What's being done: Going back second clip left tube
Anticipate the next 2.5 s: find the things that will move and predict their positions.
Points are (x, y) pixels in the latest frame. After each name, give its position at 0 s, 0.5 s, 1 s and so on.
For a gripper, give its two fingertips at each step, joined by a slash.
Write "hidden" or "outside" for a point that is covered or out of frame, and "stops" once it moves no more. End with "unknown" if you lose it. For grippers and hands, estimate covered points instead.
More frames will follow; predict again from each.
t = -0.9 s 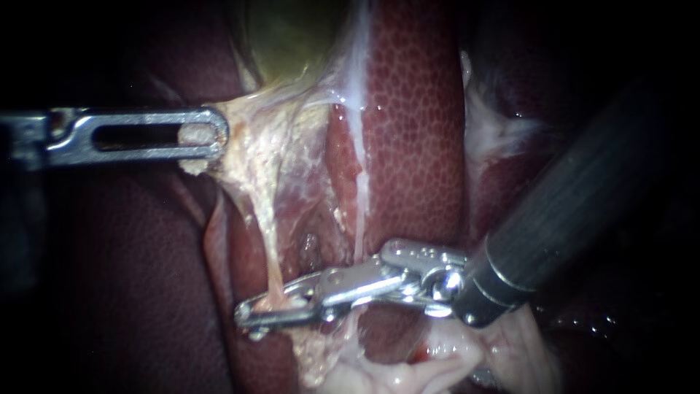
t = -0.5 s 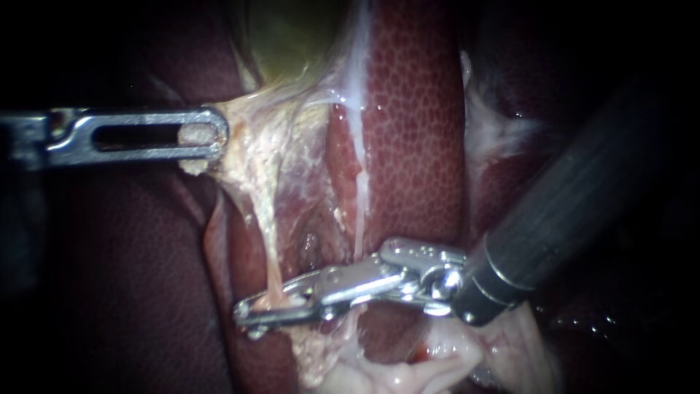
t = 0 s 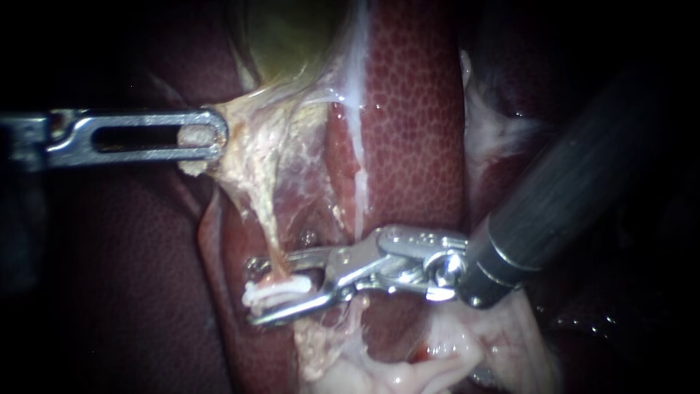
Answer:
white surgical clip: (277, 291) (279, 298) (282, 298) (296, 298) (310, 297) (315, 297)
pale cystic duct tissue: (264, 201) (264, 204) (264, 204) (282, 209) (299, 216) (307, 221)
left gripper: (227, 130)/(223, 141) (226, 131)/(222, 142) (226, 131)/(222, 142) (246, 136)/(242, 147) (276, 145)/(271, 156) (297, 153)/(292, 163)
right gripper: (249, 265)/(249, 321) (295, 240)/(299, 299) (364, 203)/(371, 270) (394, 192)/(403, 261) (408, 189)/(418, 261) (410, 189)/(421, 263)

